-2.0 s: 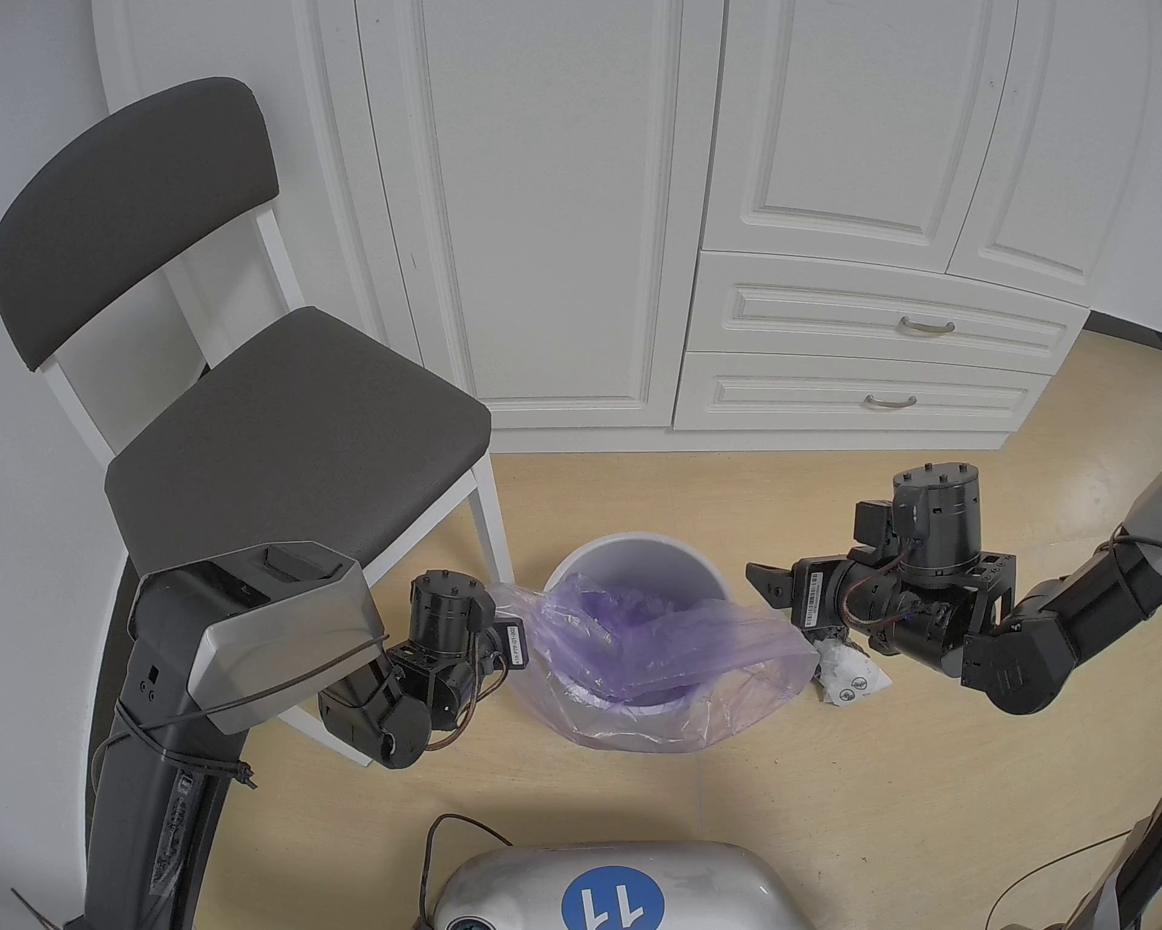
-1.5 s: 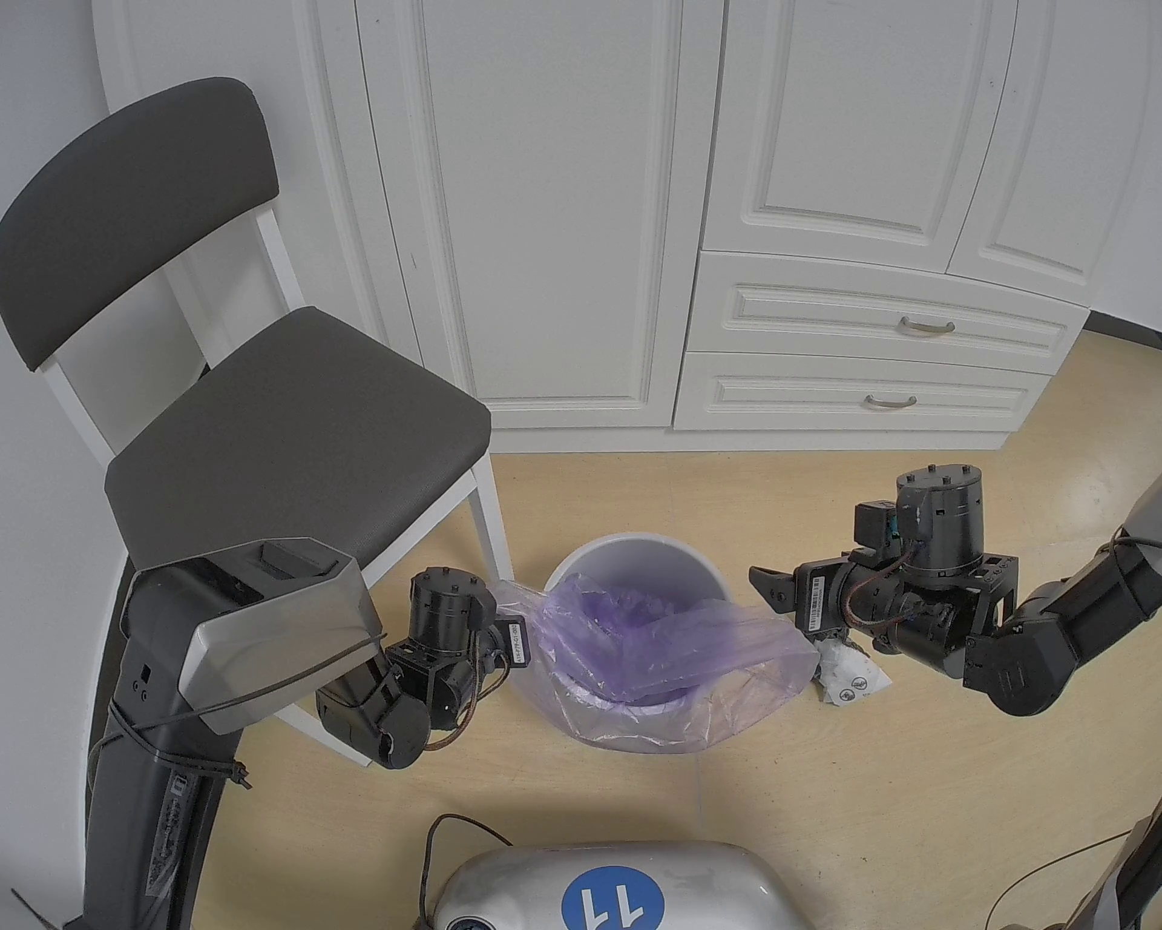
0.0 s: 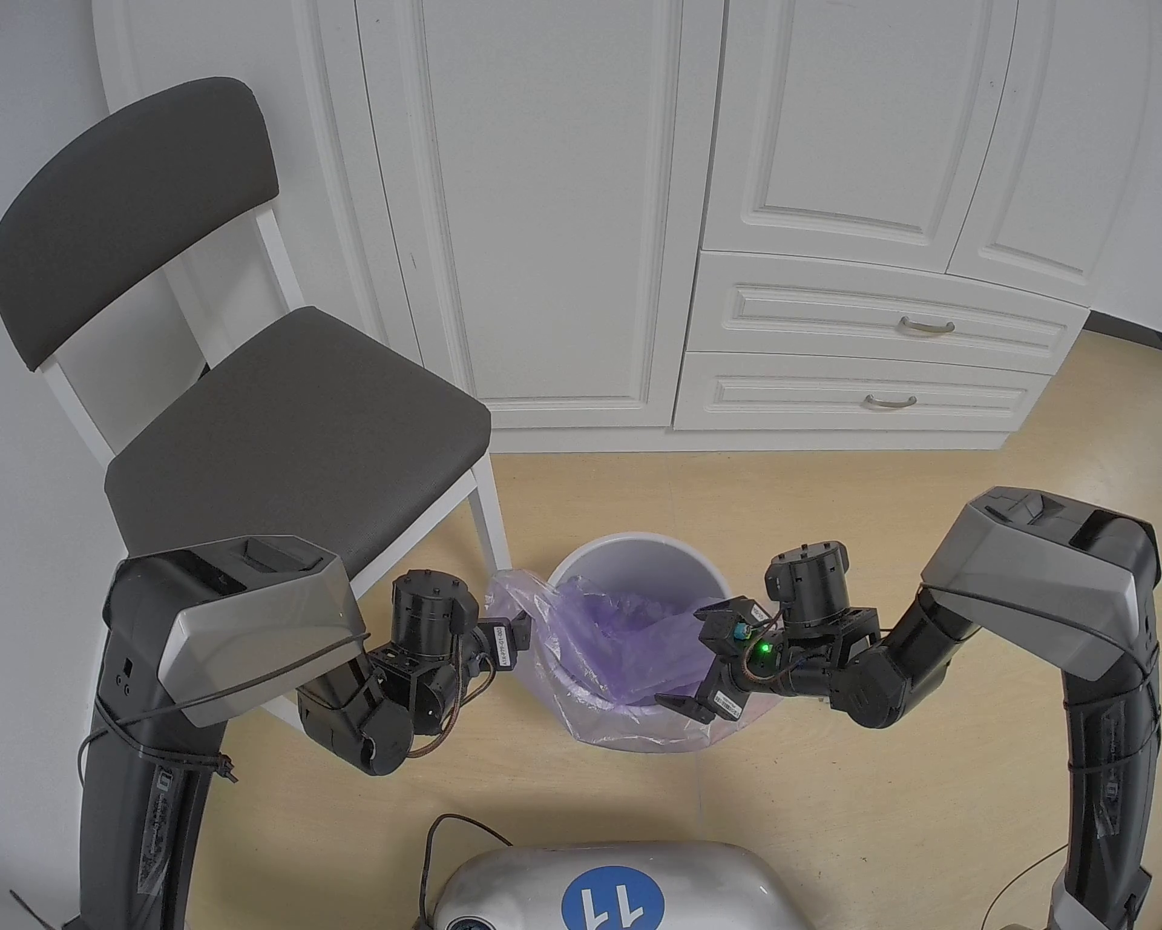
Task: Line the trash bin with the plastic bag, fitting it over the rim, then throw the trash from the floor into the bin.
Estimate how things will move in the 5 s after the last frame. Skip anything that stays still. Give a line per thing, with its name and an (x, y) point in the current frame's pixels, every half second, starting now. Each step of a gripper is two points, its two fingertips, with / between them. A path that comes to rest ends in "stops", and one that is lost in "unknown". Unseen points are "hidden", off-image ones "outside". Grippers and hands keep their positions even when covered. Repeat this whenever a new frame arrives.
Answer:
translucent purple plastic bag: (641, 661) (641, 661) (642, 652) (644, 641) (643, 630) (643, 623) (643, 614) stops
robot's left gripper: (444, 621)/(524, 618) (444, 622)/(524, 620) (446, 625)/(526, 623) (448, 627)/(529, 625) (450, 621)/(531, 619) (450, 621)/(531, 619) (451, 613)/(532, 610) (452, 599)/(535, 595) (458, 603)/(542, 601) (466, 611)/(551, 611) (462, 607)/(550, 610)
robot's right gripper: (661, 696)/(697, 618) (677, 642)/(681, 635) (692, 591)/(695, 589) (691, 567)/(694, 565) (696, 539)/(700, 537) (701, 522)/(704, 521) (704, 511)/(707, 510) (710, 490)/(714, 489) (686, 501)/(729, 491) (681, 515)/(752, 495) (722, 508)/(793, 489)

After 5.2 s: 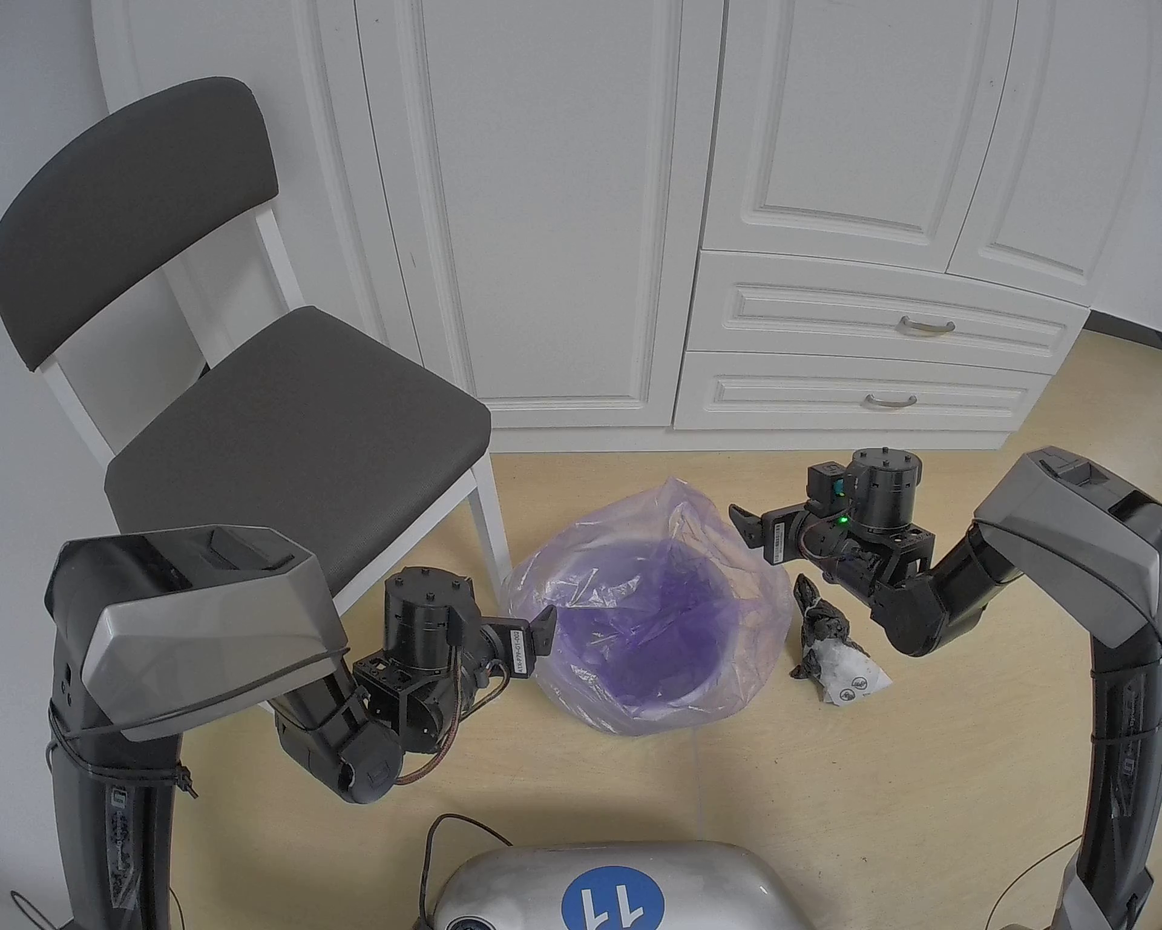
translucent purple plastic bag: (650, 612) (650, 612) (650, 612) (650, 612) (652, 614) (662, 620) (672, 626) (671, 630) (666, 639) stops
round white trash bin: (641, 634) (641, 634) (641, 634) (641, 634) (645, 636) (655, 636) (666, 637) stops
robot's left gripper: (461, 609)/(549, 615) (460, 601)/(551, 606) (468, 568)/(562, 573) (496, 569)/(585, 577) (470, 558)/(551, 557) (463, 574)/(540, 568) (483, 608)/(559, 601) (462, 599)/(536, 587) (461, 629)/(534, 622) (447, 597)/(525, 588) (470, 601)/(556, 609)
robot's right gripper: (735, 510)/(807, 492) (749, 508)/(823, 493) (765, 517)/(841, 514) (749, 546)/(823, 545) (740, 555)/(809, 561) (731, 543)/(795, 560) (740, 537)/(804, 555) (748, 541)/(811, 559) (760, 561)/(822, 579) (778, 551)/(844, 565) (771, 635)/(839, 611)

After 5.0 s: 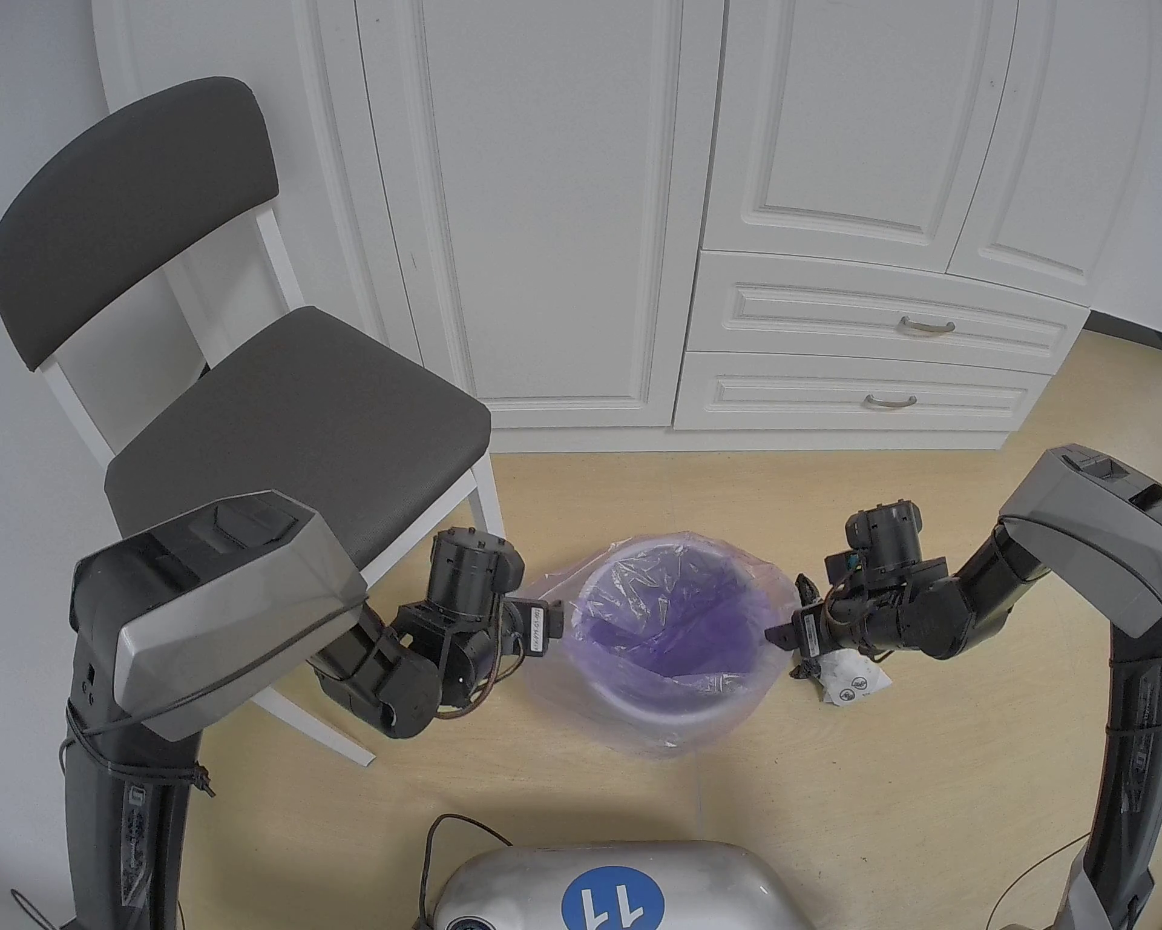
robot's left gripper: (470, 601)/(556, 609) (525, 637)/(610, 662) (509, 664)/(589, 696) (503, 660)/(583, 693) (528, 614)/(612, 641) (531, 636)/(609, 663) (518, 650)/(597, 676) (518, 659)/(598, 687) (518, 665)/(598, 693) (509, 676)/(588, 705) (500, 670)/(578, 696)
robot's right gripper: (771, 635)/(839, 611) (755, 735)/(812, 686) (756, 715)/(816, 668) (716, 653)/(788, 625) (701, 736)/(767, 689) (686, 771)/(749, 721) (705, 714)/(773, 668) (730, 667)/(798, 628) (752, 637)/(819, 601) (762, 666)/(827, 631) (758, 682)/(822, 648)

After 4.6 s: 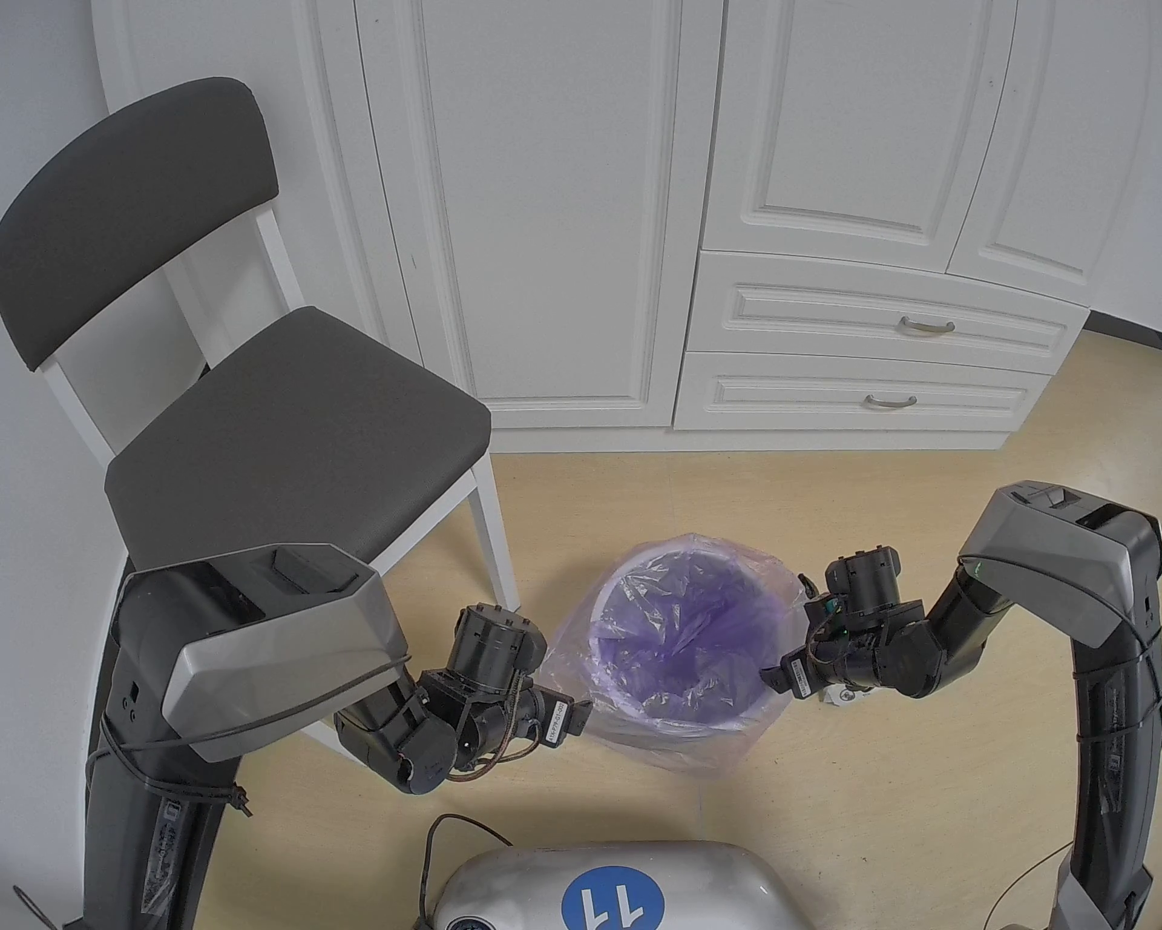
round white trash bin: (683, 648) (676, 647) (669, 645) stops
robot's left gripper: (506, 679)/(586, 707) (499, 670)/(577, 695) (494, 664)/(571, 688) (485, 666)/(562, 689) (483, 646)/(557, 666) (466, 624)/(539, 641) (449, 629)/(521, 648) (452, 631)/(527, 653) (482, 616)/(563, 642) (547, 584)/(629, 611) (621, 632)/(625, 633)
robot's right gripper: (765, 674)/(830, 639) (757, 677)/(821, 644) (771, 661)/(837, 628) (771, 683)/(835, 651) (748, 695)/(810, 660) (740, 717)/(801, 675) (784, 679)/(842, 632) (782, 612)/(842, 582) (754, 618)/(812, 600) (744, 641)/(803, 627) (746, 647)/(804, 634)

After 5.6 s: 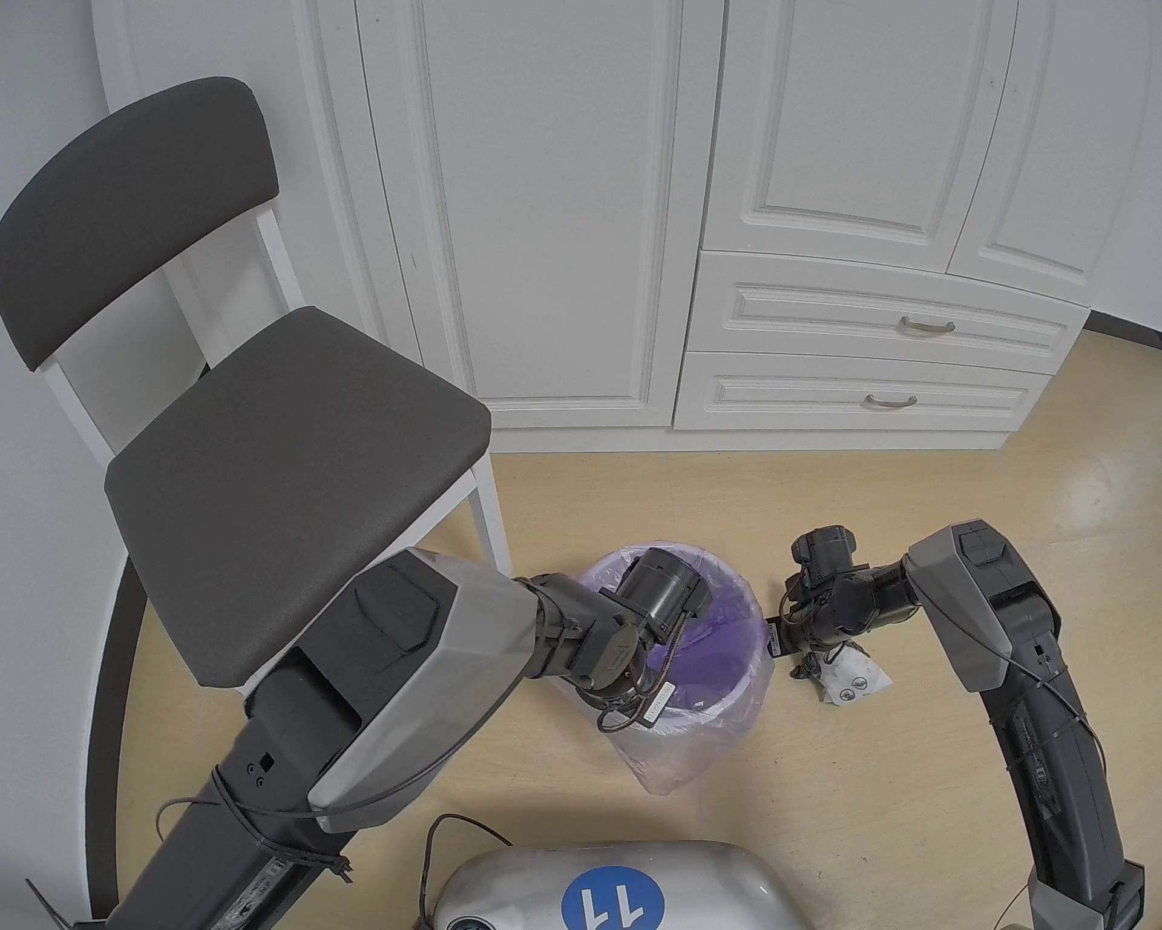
robot's left gripper: (618, 691)/(622, 694) (625, 721)/(629, 723) (634, 697)/(638, 699) (625, 732)/(629, 735) (610, 722)/(614, 724) (560, 713)/(564, 715) (542, 704)/(546, 705) (499, 720)/(503, 722) (431, 696)/(505, 724) (407, 679)/(494, 708) (397, 654)/(491, 687)
robot's right gripper: (747, 650)/(805, 636) (747, 650)/(806, 636) (748, 650)/(806, 636) (748, 650)/(806, 636) (748, 650)/(806, 636) (748, 650)/(807, 637) (754, 649)/(812, 637) (770, 641)/(827, 633) (802, 629)/(857, 631) (830, 606)/(883, 625) (859, 540)/(914, 549)

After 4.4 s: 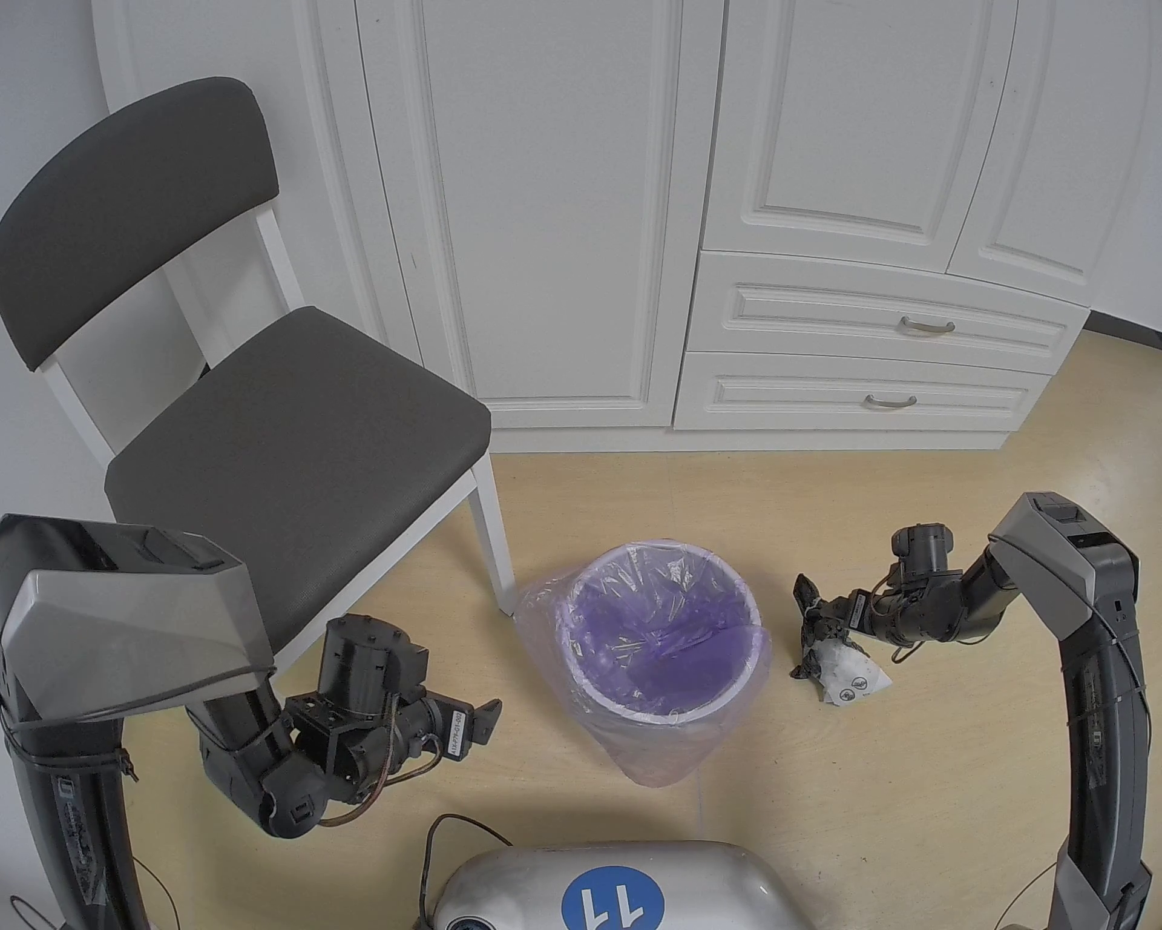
translucent purple plastic bag: (648, 658) (648, 658) (648, 657) (648, 656) (648, 655) (648, 650) (647, 639) (646, 628) stops
round white trash bin: (661, 643) (661, 643) (661, 643) (661, 641) (661, 640) (660, 635) (659, 626) (657, 616) stops
crumpled black and white trash: (839, 648) (839, 648) (839, 648) (838, 646) (837, 644) (836, 640) (835, 631) (833, 623) stops
robot's left gripper: (409, 681)/(496, 709) (401, 665)/(493, 698) (374, 593)/(481, 641) (298, 525)/(420, 574) (233, 453)/(353, 499) (221, 438)/(341, 481) (203, 420)/(320, 453) (200, 418)/(316, 448) (212, 431)/(327, 465) (213, 436)/(328, 471) (220, 449)/(336, 495)
robot's right gripper: (826, 614)/(880, 632) (848, 554)/(901, 569) (924, 475)/(988, 474) (998, 455)/(1071, 440) (946, 491)/(1026, 471) (935, 508)/(1010, 491) (883, 560)/(953, 549) (820, 532)/(883, 535) (792, 588)/(848, 593) (789, 599)/(843, 604) (814, 608)/(819, 609)

